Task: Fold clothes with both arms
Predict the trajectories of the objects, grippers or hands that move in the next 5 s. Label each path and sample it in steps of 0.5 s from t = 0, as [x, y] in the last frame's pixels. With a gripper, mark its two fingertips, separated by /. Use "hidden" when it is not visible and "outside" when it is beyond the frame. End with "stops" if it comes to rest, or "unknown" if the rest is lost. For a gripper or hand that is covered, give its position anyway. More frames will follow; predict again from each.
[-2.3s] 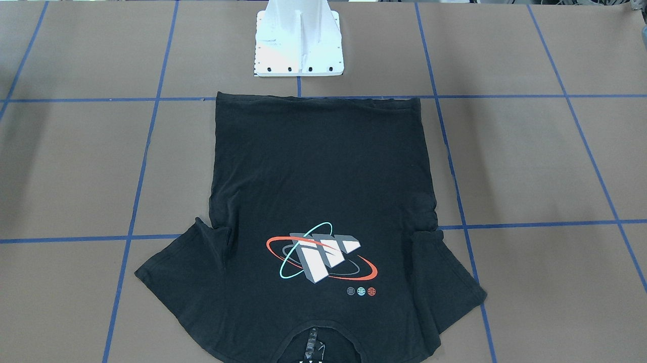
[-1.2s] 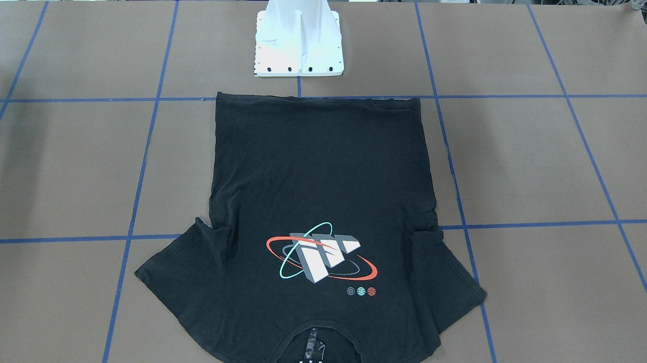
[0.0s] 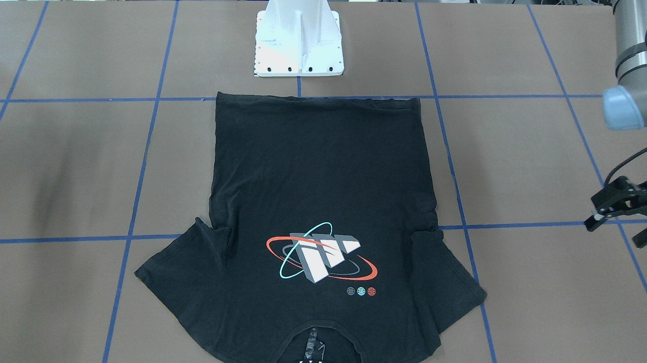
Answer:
robot's left gripper: [633, 243]/[588, 228] [595, 255]/[556, 243] [582, 257]/[545, 245] [580, 260]/[543, 248] [580, 260]/[543, 248] [579, 260]/[542, 248] [580, 260]/[543, 248] [580, 259]/[543, 248] [582, 259]/[546, 248] stops
robot's right gripper: outside [54, 264]/[10, 277] [114, 273]/[73, 288] [151, 269]/[114, 283] [157, 270]/[128, 281] [153, 273]/[137, 279] [150, 276]/[149, 276] [185, 276]/[185, 277] [243, 287]/[243, 287] [279, 302]/[278, 302] [290, 300]/[289, 300]

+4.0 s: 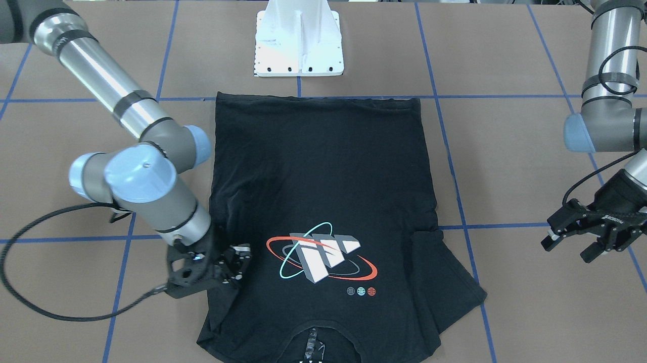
robot's left gripper: [582, 259]/[545, 248] [585, 259]/[548, 248] [585, 259]/[548, 248] [587, 268]/[549, 257] [571, 287]/[532, 280] [524, 295]/[487, 291] [503, 298]/[471, 295] [498, 298]/[473, 296] [491, 297]/[474, 296] [483, 296]/[476, 295] [479, 296]/[478, 296]
robot's right gripper: [238, 284]/[237, 284] [277, 302]/[276, 302] [289, 300]/[289, 300] [301, 300]/[281, 302] [294, 274]/[252, 278] [270, 226]/[229, 233] [262, 217]/[222, 225] stops

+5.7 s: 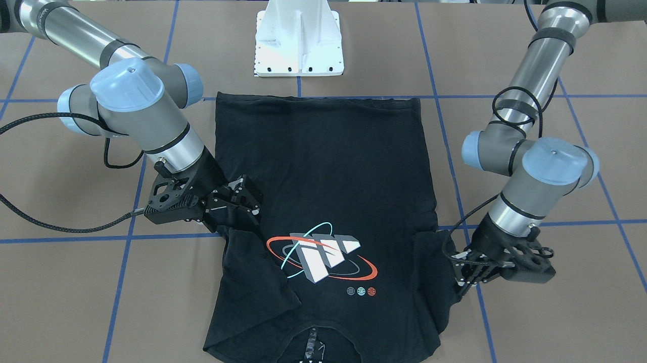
robot's left gripper: [457, 292]/[456, 292] [390, 302]/[389, 302] [359, 302]/[358, 302] [375, 302]/[347, 303] [403, 275]/[367, 272] [448, 207]/[418, 201] [466, 157]/[443, 149] [441, 134]/[420, 125] [437, 130]/[417, 121] stops
robot's right gripper: [258, 222]/[217, 230] [250, 226]/[210, 233] [241, 230]/[200, 236] [240, 230]/[199, 236] [239, 214]/[200, 220] [212, 162]/[178, 167] [209, 110]/[179, 114] [223, 89]/[194, 91] [234, 88]/[206, 90] [238, 92]/[210, 94] [236, 96]/[208, 97]

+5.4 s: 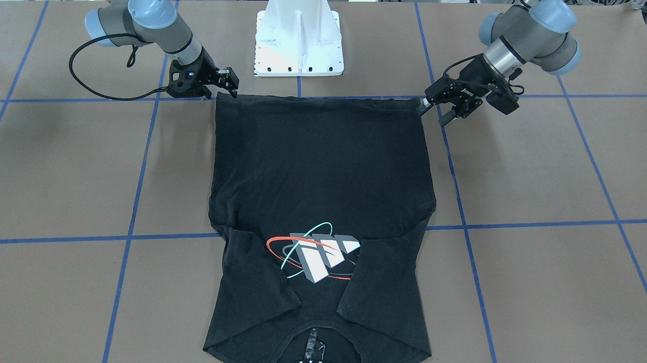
robot's left gripper: [438, 125]/[417, 115] [438, 125]/[417, 114] [438, 124]/[417, 114] [437, 124]/[417, 113] [436, 123]/[416, 112] [436, 123]/[416, 112] [436, 123]/[416, 112] [436, 123]/[415, 112] [436, 122]/[415, 112] [442, 120]/[421, 110] [434, 111]/[414, 105]
robot's right gripper: [236, 96]/[211, 97] [234, 97]/[215, 98] [234, 97]/[215, 98] [233, 97]/[215, 98] [231, 98]/[217, 99] [229, 98]/[220, 99] [229, 98]/[218, 99] [227, 99]/[217, 99] [223, 99]/[222, 99] [226, 95]/[225, 95] [227, 92]/[227, 92]

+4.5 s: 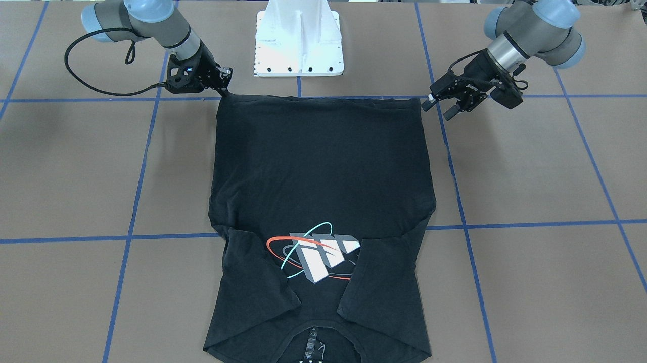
robot's left gripper: [442, 119]/[422, 110] [433, 110]/[413, 104] [423, 105]/[403, 100] [423, 104]/[401, 101] [420, 104]/[400, 101] [418, 103]/[398, 100] [416, 103]/[398, 101] [416, 104]/[398, 102] [418, 104]/[399, 102] [411, 105]/[400, 103] [403, 98]/[402, 98]

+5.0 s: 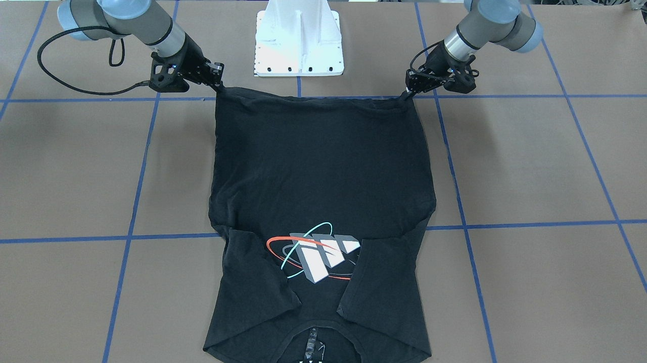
black printed T-shirt: [319, 229] [313, 205] [307, 181] [301, 160] [303, 169] [304, 181] [305, 200] [306, 215] [308, 219] stops
robot's left gripper: [403, 99]/[402, 99] [406, 84]/[406, 84] [402, 62]/[401, 62] [392, 33]/[392, 33] [400, 42]/[399, 42] [419, 82]/[418, 82] [422, 156]/[421, 156] [430, 210]/[429, 210] [441, 233]/[440, 233] [441, 238]/[440, 238] [437, 238]/[436, 238]
robot's right gripper: [221, 90]/[221, 90] [218, 78]/[218, 78] [205, 50]/[205, 50] [182, 30]/[182, 30] [178, 52]/[178, 52] [169, 94]/[169, 94] [163, 155]/[163, 155] [168, 208]/[168, 208] [167, 232]/[167, 232] [169, 245]/[168, 245] [173, 250]/[173, 250]

